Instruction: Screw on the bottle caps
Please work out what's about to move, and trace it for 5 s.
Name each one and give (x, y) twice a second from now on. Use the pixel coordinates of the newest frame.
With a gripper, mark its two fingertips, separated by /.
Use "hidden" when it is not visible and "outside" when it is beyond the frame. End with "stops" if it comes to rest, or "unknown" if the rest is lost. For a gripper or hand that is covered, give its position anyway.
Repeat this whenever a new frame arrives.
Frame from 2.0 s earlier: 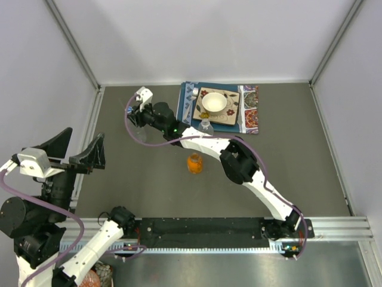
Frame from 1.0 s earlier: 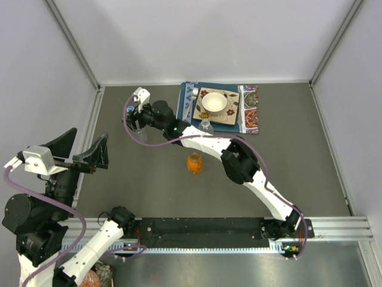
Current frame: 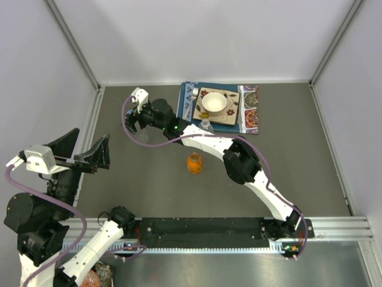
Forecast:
orange cap: hidden hidden (227, 155) (227, 155) (227, 155) hidden hidden (227, 155) (227, 155) (231, 159) (236, 171)
robot's left gripper: (79, 127)/(108, 131) (79, 127)/(108, 131) (81, 127)/(110, 132) (131, 125)/(153, 143) (206, 158)/(209, 181) (232, 148)/(232, 164) (231, 147)/(232, 156) (227, 148)/(229, 157) (226, 148)/(228, 156) (231, 155)/(232, 162) (236, 164)/(238, 175)
robot's right gripper: (122, 124)/(133, 110) (121, 122)/(132, 107) (125, 109)/(139, 93) (184, 67)/(209, 54) (282, 94)/(303, 97) (292, 100)/(312, 108) (286, 102)/(304, 110) (283, 104)/(300, 110) (282, 104)/(298, 110) (281, 104)/(296, 110) (279, 104)/(294, 110)

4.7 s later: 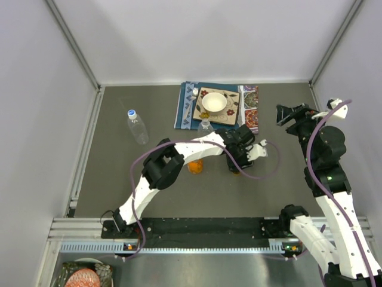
orange cap: (236, 170) (237, 173) (236, 172) (239, 161) (225, 147) (205, 134) (195, 130) (195, 132) (195, 132) (199, 133) (227, 133)
robot's left gripper: (236, 164)/(237, 172) (235, 162)/(238, 176) (236, 169)/(236, 169) (237, 164)/(237, 164) (203, 111)/(203, 111) (200, 121)/(200, 121) (195, 127)/(195, 127) (195, 128)/(195, 128) (195, 128)/(195, 128) (196, 128)/(195, 130) (184, 138)/(189, 151)
robot's right gripper: (280, 104)/(295, 110) (278, 105)/(293, 110) (278, 105)/(293, 110) (282, 101)/(298, 106) (274, 92)/(291, 90) (214, 145)/(225, 114) (191, 145)/(205, 115) (187, 137)/(201, 114) (187, 136)/(196, 120) (191, 137)/(197, 125) (231, 134)/(239, 122)

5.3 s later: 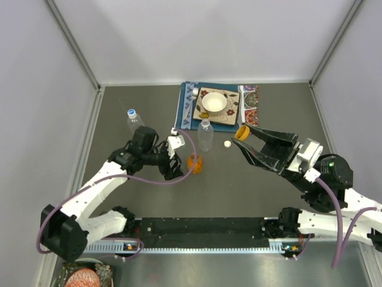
orange cap: (242, 133) (246, 133) (245, 134) (250, 133) (248, 133) (251, 130) (250, 131) (249, 131) (248, 130) (245, 131) (244, 132)
orange juice bottle: (195, 163) (195, 163) (195, 163) (194, 166) (184, 177) (187, 194) (202, 193) stops
robot's left gripper: (179, 159)/(185, 174) (187, 150)/(192, 169) (197, 151)/(201, 167) (197, 157)/(199, 166) (192, 159)/(192, 169) (200, 192)/(198, 201) (212, 187)/(212, 199) (213, 188)/(212, 202) (211, 179)/(211, 201) (196, 185)/(196, 207) (192, 185)/(193, 206)
robot's right gripper: (234, 135)/(242, 124) (238, 135)/(247, 124) (237, 136)/(246, 126) (242, 136)/(250, 125) (237, 136)/(245, 125) (243, 133)/(251, 122) (242, 133)/(250, 123) (241, 133)/(249, 123) (240, 133)/(248, 123) (236, 134)/(244, 123) (235, 134)/(243, 124)

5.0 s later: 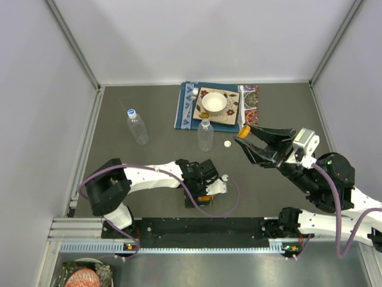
orange cap: (244, 132) (242, 132) (235, 129) (214, 140) (200, 160) (192, 168) (189, 169) (188, 169) (187, 169) (193, 173) (193, 175)
orange juice bottle: (201, 195) (201, 195) (198, 182) (179, 173) (170, 176) (171, 180) (172, 180) (172, 179) (173, 178) (171, 172) (172, 174)
robot's left gripper: (192, 185)/(193, 206) (193, 188)/(194, 206) (190, 176)/(193, 191) (168, 158)/(173, 175) (167, 169)/(169, 188) (170, 173)/(171, 191) (170, 172)/(172, 190) (169, 172)/(170, 190) (168, 170)/(170, 188) (168, 167)/(171, 185) (168, 166)/(171, 183)
robot's right gripper: (235, 134)/(243, 124) (233, 134)/(241, 124) (226, 131)/(234, 121) (206, 137)/(212, 127) (199, 168)/(200, 158) (190, 175)/(190, 165) (187, 174)/(187, 164) (185, 176)/(186, 166) (186, 176)/(186, 167) (188, 176)/(189, 166) (196, 181)/(196, 171)

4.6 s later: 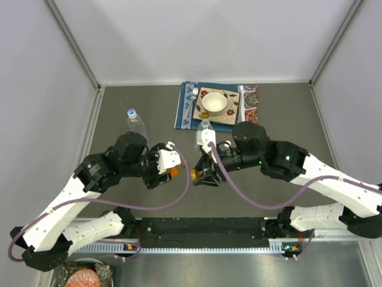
orange cap: (195, 175) (193, 175) (191, 174) (189, 172) (186, 170) (185, 171) (183, 171) (180, 171) (178, 173) hidden hidden
orange juice bottle: (171, 170) (172, 176) (172, 179) (172, 179) (171, 179) (171, 179) (170, 179) (168, 178) (165, 178) (163, 176) (160, 172)
robot's left gripper: (166, 163)/(169, 181) (169, 169)/(171, 186) (170, 172)/(171, 190) (169, 173)/(170, 191) (168, 172)/(170, 190) (169, 172)/(170, 190) (165, 172)/(167, 190) (164, 173)/(166, 191) (159, 172)/(161, 190) (155, 168)/(158, 187) (153, 164)/(157, 182)
robot's right gripper: (193, 181)/(193, 171) (194, 181)/(194, 171) (190, 179)/(190, 170) (184, 173)/(185, 163) (185, 174)/(186, 165) (185, 177)/(186, 168) (181, 177)/(183, 168) (179, 178)/(181, 170) (175, 178)/(176, 170) (171, 176)/(174, 169) (168, 170)/(171, 165)

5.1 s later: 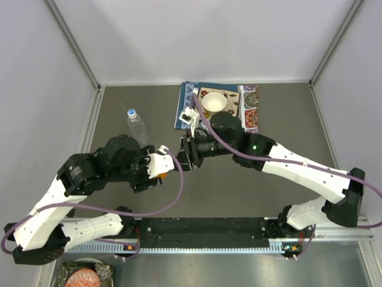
orange cap: hidden hidden hidden hidden hidden (169, 123) (172, 142) (182, 151) stops
orange juice bottle: (159, 171) hidden hidden hidden hidden (165, 133) (171, 152) (180, 162) stops
robot's left gripper: (152, 163)/(156, 182) (149, 156)/(153, 175) (147, 148)/(154, 166) (155, 142)/(165, 158) (165, 132)/(177, 148) (159, 130)/(172, 145) (176, 144)/(182, 165) (195, 159)/(193, 180) stops
robot's right gripper: (167, 170)/(170, 165) (164, 165)/(168, 162) (160, 154)/(165, 153) (160, 147)/(170, 144) (161, 144)/(177, 137) (187, 139)/(203, 124) (217, 155)/(224, 122) (188, 159)/(184, 124) (187, 165)/(178, 133) (180, 166)/(172, 141) (178, 163)/(171, 145)

